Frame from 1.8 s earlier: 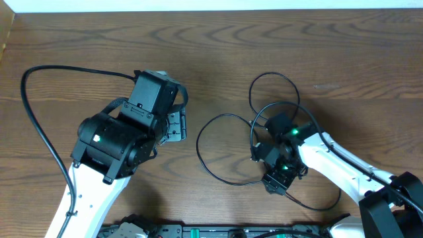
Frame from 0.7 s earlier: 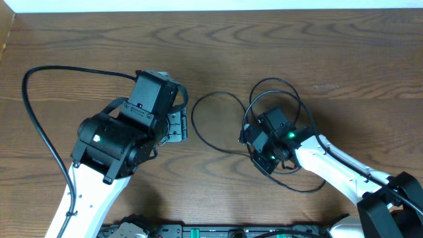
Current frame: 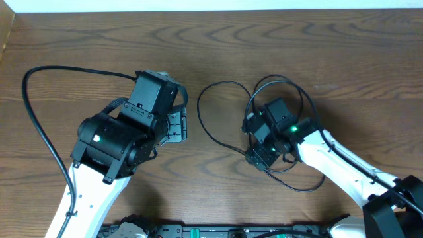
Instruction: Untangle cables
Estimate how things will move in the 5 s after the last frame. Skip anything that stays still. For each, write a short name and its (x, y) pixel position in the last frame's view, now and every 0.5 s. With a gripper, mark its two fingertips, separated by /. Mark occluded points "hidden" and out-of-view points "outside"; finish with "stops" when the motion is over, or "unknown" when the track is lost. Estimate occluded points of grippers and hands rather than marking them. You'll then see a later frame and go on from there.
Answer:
black cable: (263, 131) (263, 131) (261, 121) (263, 104) (299, 65) (380, 80) (405, 94) (405, 100) (406, 106) stops
robot's left gripper: (152, 118)/(181, 117) (152, 118)/(181, 117) (152, 118)/(181, 117) (152, 118)/(181, 117) (151, 120)/(180, 120) (152, 120)/(180, 120) (156, 120)/(184, 120) (154, 123)/(182, 123) stops
robot's right gripper: (248, 160)/(265, 142) (251, 167)/(266, 151) (255, 153)/(255, 152) (245, 121)/(245, 121) (355, 24)/(355, 24) outside outside outside outside (370, 81)/(401, 94) (361, 80)/(392, 87)

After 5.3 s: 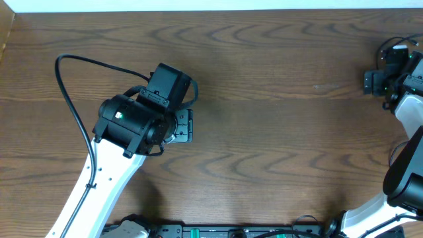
robot's left gripper: (158, 124)/(186, 125) (162, 125)/(190, 125) (163, 124)/(191, 125) (163, 124)/(191, 124) (164, 123)/(192, 123) (163, 125)/(191, 126) (160, 129)/(189, 132) stops
robot's right gripper: (369, 75)/(405, 73) (367, 80)/(400, 77) (403, 90)/(414, 92) outside (372, 77)/(391, 94) (333, 98)/(350, 121) (336, 116)/(350, 141) (363, 152)/(379, 182) (392, 147)/(407, 171) (390, 146)/(402, 166) (389, 144)/(398, 159)

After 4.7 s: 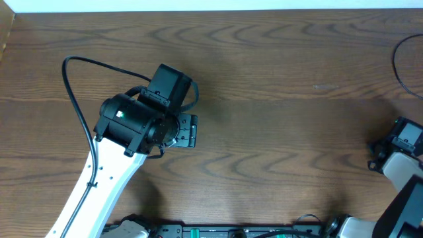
black cable: (412, 107) (413, 108) (414, 109) (414, 113) (414, 118) stops
robot's left gripper: (162, 130)/(191, 132) (162, 130)/(191, 132) (162, 130)/(191, 132) (163, 130)/(193, 133) (164, 130)/(193, 133) (163, 113)/(187, 114) (123, 129)/(151, 126) (71, 188)/(100, 180) (47, 213)/(76, 204) (53, 210)/(83, 200) (53, 209)/(83, 200)
robot's right gripper: (386, 148)/(397, 166) (400, 148)/(403, 153) outside outside outside (345, 65)/(357, 77) (268, 115)/(292, 114) (237, 144)/(266, 120) (292, 168)/(330, 148) (311, 136)/(359, 127) (302, 99)/(350, 98)

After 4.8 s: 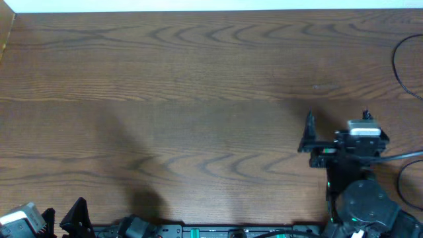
robot's left gripper: (53, 209)/(82, 200) (53, 209)/(83, 200) (53, 209)/(83, 200) (53, 209)/(83, 200) (53, 211)/(83, 201) (53, 211)/(83, 201) (53, 211)/(83, 201) (69, 188)/(100, 179) (127, 150)/(164, 148) (161, 124)/(194, 130) (147, 123)/(178, 125)
robot's right gripper: (309, 110)/(360, 111) (315, 87)/(360, 87) (342, 80)/(383, 86) (358, 123)/(405, 131) (347, 123)/(389, 130) (329, 125)/(366, 128) (324, 131)/(359, 135) stops

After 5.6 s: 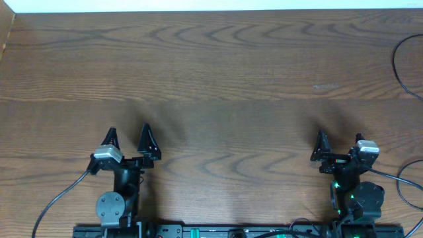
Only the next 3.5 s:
robot's left gripper: (113, 131)/(145, 127) (115, 140)/(146, 133) stops

